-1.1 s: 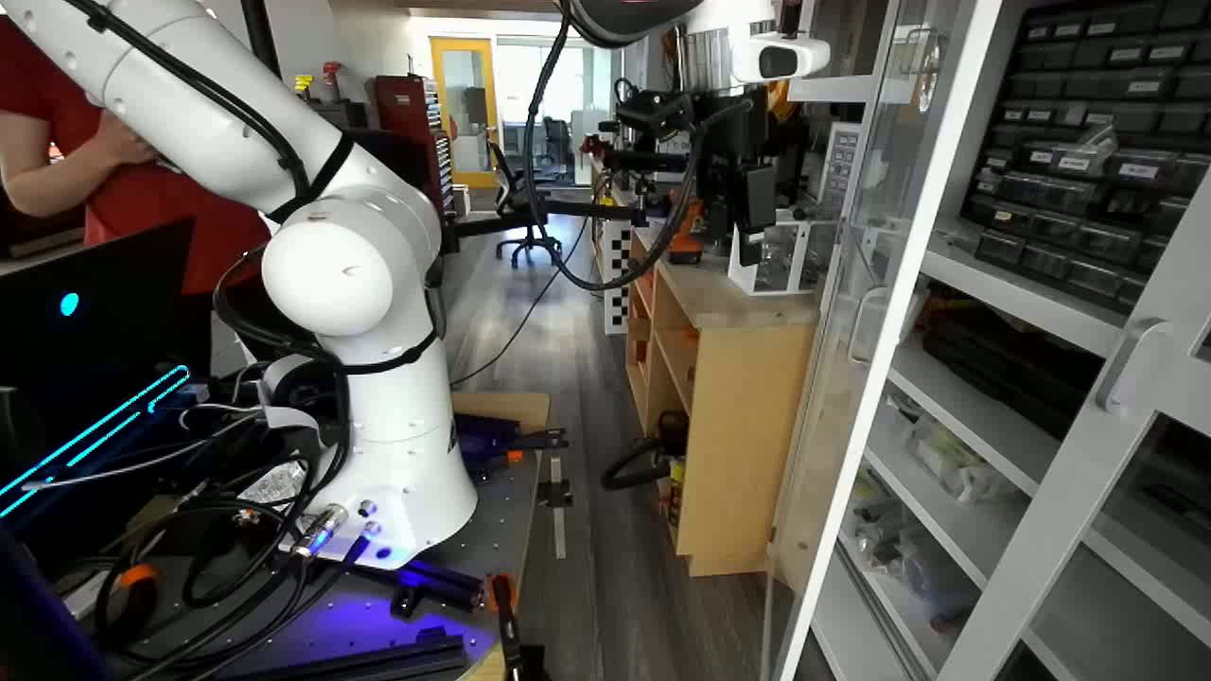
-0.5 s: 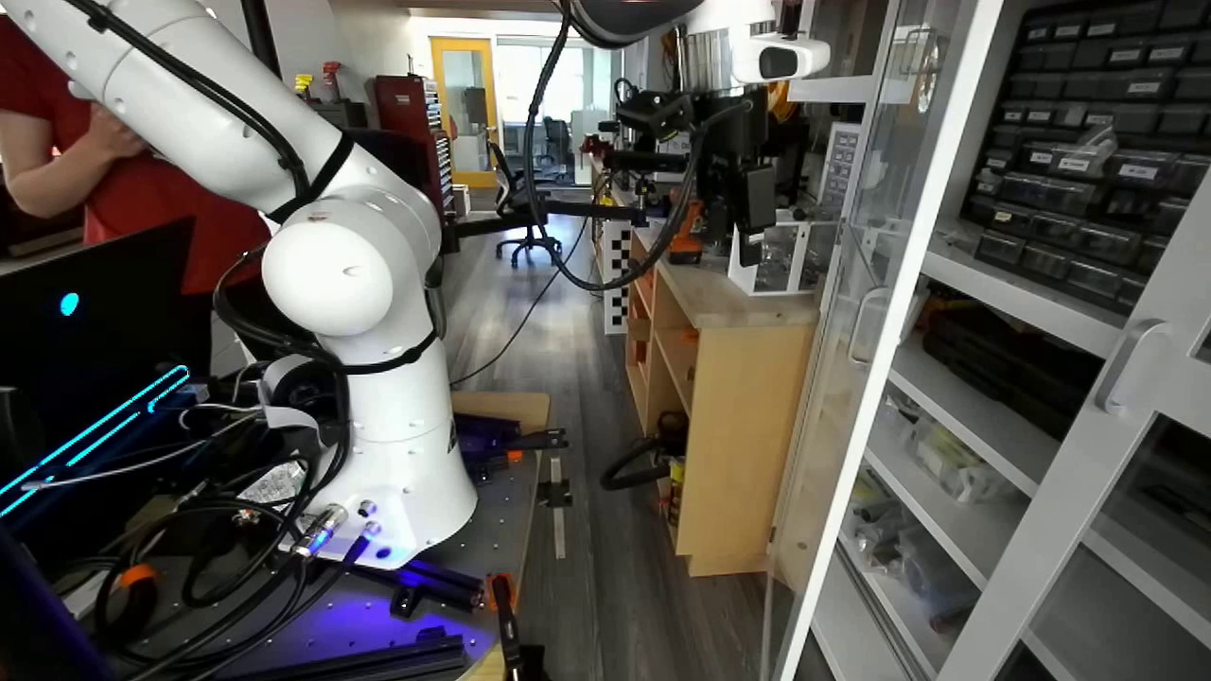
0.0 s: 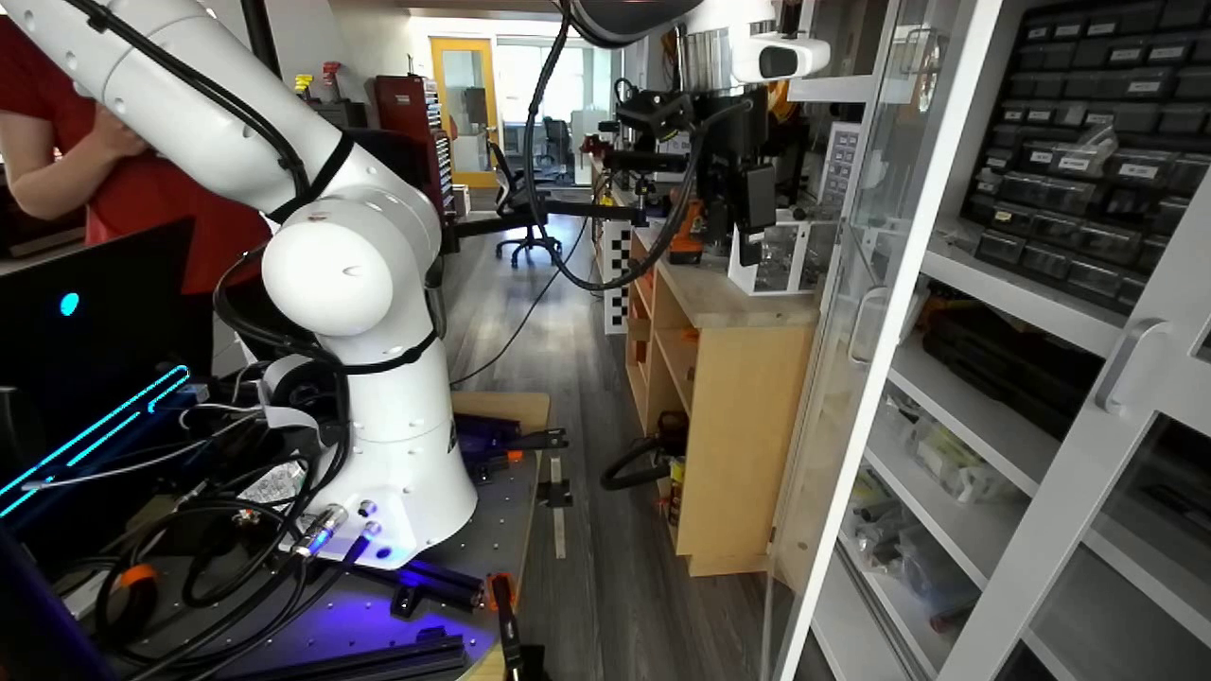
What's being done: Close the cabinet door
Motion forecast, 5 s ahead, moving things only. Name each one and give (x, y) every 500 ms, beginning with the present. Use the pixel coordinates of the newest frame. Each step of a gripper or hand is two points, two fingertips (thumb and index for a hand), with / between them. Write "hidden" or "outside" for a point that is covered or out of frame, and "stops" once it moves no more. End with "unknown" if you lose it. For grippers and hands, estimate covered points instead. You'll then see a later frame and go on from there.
human hand: (140, 110)/(157, 123) (147, 110)/(162, 123) (162, 115)/(179, 130) (196, 124)/(213, 139) (229, 132)/(248, 147) (240, 135)/(262, 150) (252, 135)/(272, 150) (236, 123)/(257, 138) (219, 116)/(241, 128) (243, 121)/(264, 135) (266, 131)/(287, 147)
gripper: (751, 263)/(721, 240) (751, 263)/(721, 240) (752, 263)/(722, 240) (764, 265)/(743, 243) (787, 277)/(773, 256) (830, 297)/(816, 276) (861, 316)/(848, 291) (874, 318)/(864, 301) (878, 315)/(876, 310) (878, 315)/(876, 311) (903, 318)/(900, 314)

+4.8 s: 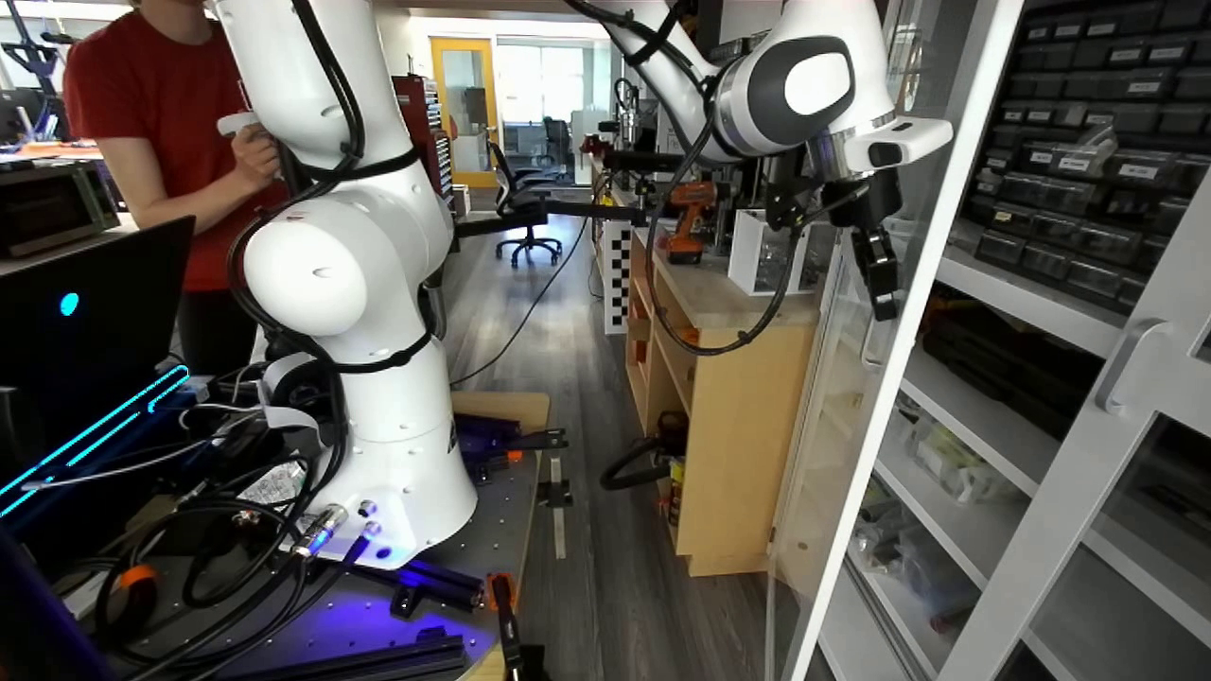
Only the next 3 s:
white-framed glass cabinet door: (884, 305) (913, 311) (948, 316) (970, 317) (985, 318) stops
human hand: (255, 125)/(278, 140) (283, 144)/(301, 159) (318, 195)/(337, 212) outside outside (306, 115)/(328, 128) (259, 112)/(284, 123)
gripper: (888, 317)/(885, 312) (936, 322)/(931, 317) (1001, 327)/(993, 322) (1061, 328)/(1051, 324) (1087, 329)/(1075, 324) (1080, 319)/(1033, 306) (1060, 286)/(990, 273)

